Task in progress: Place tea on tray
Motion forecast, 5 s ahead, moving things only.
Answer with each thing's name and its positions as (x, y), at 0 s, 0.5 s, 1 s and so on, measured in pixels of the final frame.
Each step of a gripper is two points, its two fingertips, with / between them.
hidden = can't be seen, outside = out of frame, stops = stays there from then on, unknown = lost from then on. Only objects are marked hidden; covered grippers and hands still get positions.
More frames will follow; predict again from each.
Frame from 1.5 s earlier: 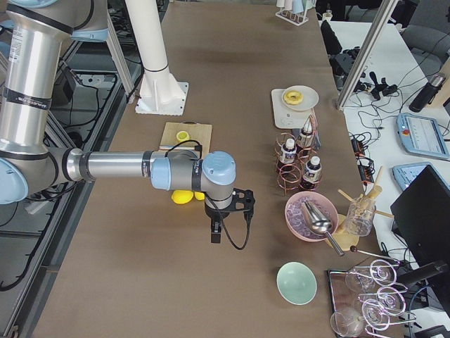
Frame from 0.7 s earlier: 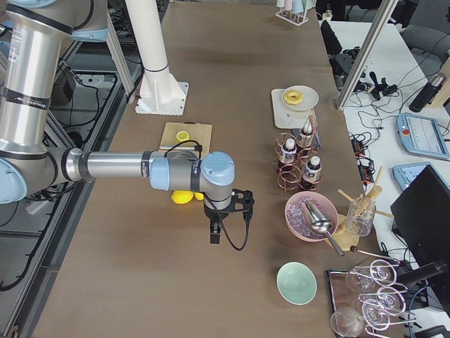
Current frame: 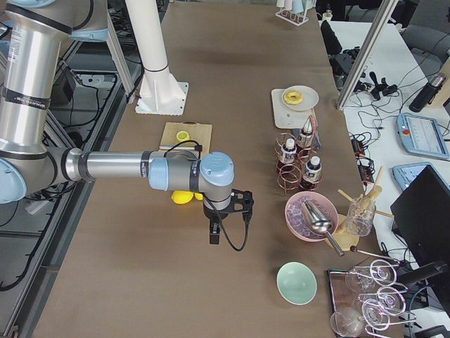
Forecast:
robot's right gripper: (217, 216)/(215, 240) (220, 213)/(218, 237) (222, 204)/(221, 229) (235, 192)/(237, 216) (251, 181)/(255, 204) (270, 150)/(274, 169) (284, 134)/(285, 150) (294, 135)/(295, 152) (294, 136)/(295, 150) (292, 137)/(293, 151) (291, 138)/(291, 149)

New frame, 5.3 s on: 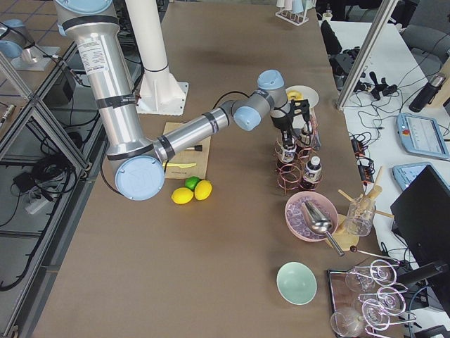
dark tea bottle with white cap: (286, 155) (287, 143) (289, 131) (288, 118) (270, 100) (254, 85) (245, 82) (236, 80) stops
robot's right gripper: (290, 139)/(291, 146) (294, 138)/(294, 144) (297, 125)/(297, 131) (295, 97)/(296, 103) (277, 75)/(278, 81) (256, 67)/(256, 72) (243, 62)/(242, 66) (238, 64)/(237, 68) (239, 66)/(238, 70) (239, 63)/(238, 71) (246, 60)/(243, 71)

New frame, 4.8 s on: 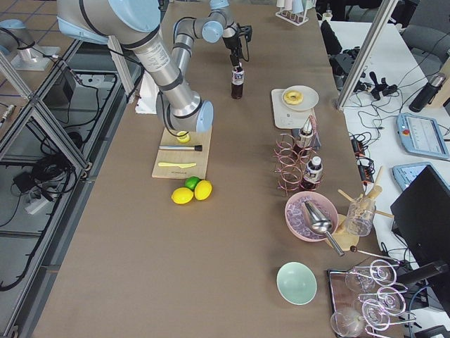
robot's left gripper: outside outside (267, 12)/(261, 15) (258, 38)/(253, 43) (241, 52)/(237, 58) (237, 57)/(233, 64) (240, 59)/(237, 67) (238, 63)/(236, 70) (239, 64)/(237, 70) stops
robot's right gripper: (242, 59)/(240, 70) (250, 68)/(248, 80) (256, 99)/(257, 111) (258, 137)/(262, 152) (251, 169)/(256, 188) (246, 182)/(248, 204) stops

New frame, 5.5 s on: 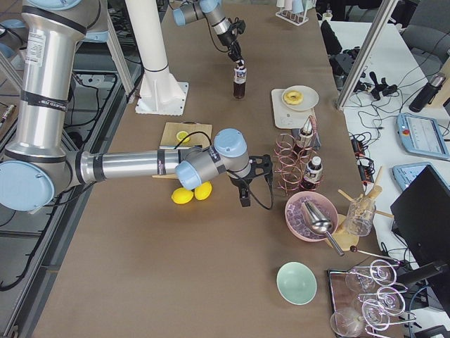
dark tea bottle with white cap: (240, 80) (253, 80) (273, 89) (288, 96) (291, 101) (294, 105) stops
robot's left gripper: (243, 62)/(242, 65) (258, 62)/(257, 65) (283, 70)/(283, 74) (298, 80)/(298, 84) (303, 86)/(303, 90) (303, 88)/(303, 92) (302, 89)/(303, 93) (303, 89)/(303, 94) (306, 71)/(306, 81) (293, 44)/(290, 53) (283, 12)/(276, 21)
robot's right gripper: (246, 181)/(248, 203) (244, 187)/(244, 210) (234, 202)/(233, 225) (228, 211)/(228, 234) (227, 212)/(227, 234) (226, 212)/(226, 235) (226, 212)/(226, 235) (227, 212)/(226, 235) (227, 212)/(226, 235) (226, 214)/(225, 237) (224, 220)/(223, 243)

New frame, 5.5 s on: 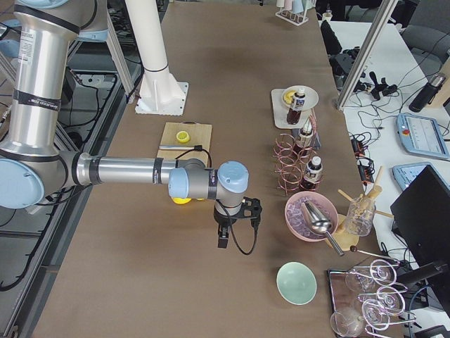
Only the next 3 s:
robot's left gripper: outside/(261, 5) outside/(250, 2) outside/(245, 3) stops

